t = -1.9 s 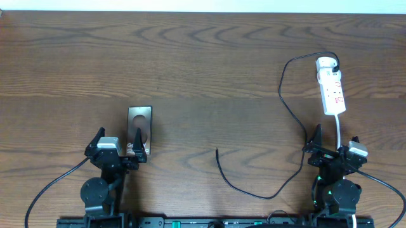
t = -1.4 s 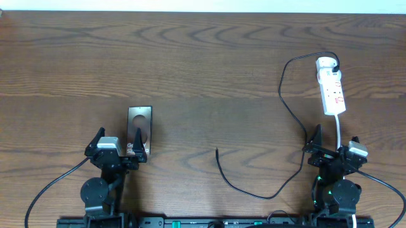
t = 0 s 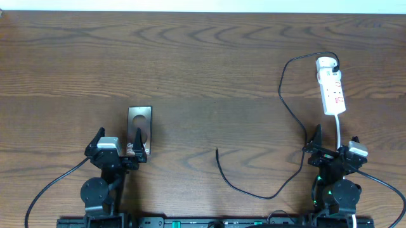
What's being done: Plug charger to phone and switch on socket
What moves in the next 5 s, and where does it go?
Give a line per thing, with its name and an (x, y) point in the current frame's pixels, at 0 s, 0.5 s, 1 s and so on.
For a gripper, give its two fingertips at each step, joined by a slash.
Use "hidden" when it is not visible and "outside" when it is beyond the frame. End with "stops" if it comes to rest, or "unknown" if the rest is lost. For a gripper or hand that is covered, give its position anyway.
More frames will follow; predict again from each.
robot's left gripper: (106, 129)/(139, 130) (104, 129)/(137, 129) (90, 90)/(124, 82) (116, 93)/(129, 89) (112, 107)/(141, 99) (119, 116)/(148, 113) (123, 130)/(151, 127) (125, 128)/(153, 126) (128, 123)/(156, 123) (128, 129)/(156, 129) (129, 130)/(157, 129)

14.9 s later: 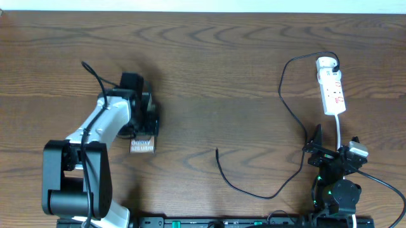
Galaxy smartphone: (143, 128) (157, 106) (168, 90) (174, 87) (174, 86) (173, 86) (169, 91) (148, 112) (132, 124) (136, 124) (146, 120)
robot's left gripper: (134, 133)/(155, 134) (141, 107)/(163, 107) (166, 95)/(176, 81) (177, 101)/(176, 73) (176, 100)/(172, 72) (176, 100)/(172, 72) (171, 99)/(170, 72) (145, 123)/(151, 100) (126, 136)/(134, 113) (132, 133)/(142, 111) (144, 129)/(153, 106)
robot's right gripper: (320, 126)/(354, 137) (320, 126)/(354, 137) (320, 126)/(354, 137) (320, 126)/(354, 137) (320, 126)/(354, 137) (320, 126)/(354, 137) (320, 126)/(354, 137) (320, 126)/(354, 137) (320, 126)/(354, 137) (315, 125)/(348, 134) (297, 115)/(329, 113)

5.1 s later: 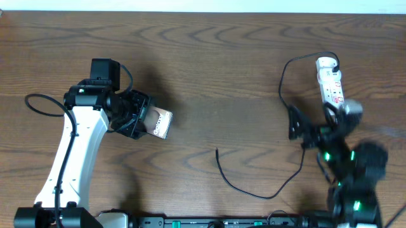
Galaxy smartphone: (148, 119) (161, 116) (167, 116) (172, 117) (177, 118) (181, 119) (184, 120) stops
robot's left gripper: (145, 129)/(154, 106) (159, 126)/(166, 103) (169, 129)/(173, 106) (174, 126)/(175, 103) (179, 129)/(181, 106) (181, 130)/(182, 107) (186, 131)/(186, 109) stops
robot's right gripper: (288, 103)/(317, 100) (240, 81)/(247, 80) (205, 97)/(213, 98) (184, 112)/(196, 111) (180, 115)/(193, 115) (182, 115)/(194, 116) (184, 115)/(193, 115) (185, 115)/(192, 115) stops

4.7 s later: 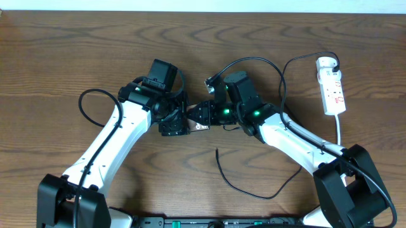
Galaxy smartphone: (185, 120) (185, 120) (185, 120) (185, 120) (185, 120) (185, 120) (186, 120) (198, 111) (217, 90) (221, 61) (221, 52)
robot's left gripper: (187, 130)/(187, 107) (187, 130)/(187, 108) (187, 131)/(188, 108) (187, 131)/(188, 108) (187, 131)/(187, 108) (187, 131)/(187, 107) (187, 133)/(188, 105) (187, 132)/(189, 103) (188, 105)/(197, 77) (188, 73)/(200, 49) (193, 52)/(204, 31)
robot's right gripper: (188, 115)/(192, 115) (188, 115)/(192, 115) (187, 116)/(191, 116) (187, 117)/(189, 117) (188, 117)/(188, 117) (188, 117)/(188, 117) (189, 117)/(189, 117) (200, 109)/(201, 109) (226, 87)/(226, 87) (227, 57)/(227, 57) (226, 47)/(226, 47)

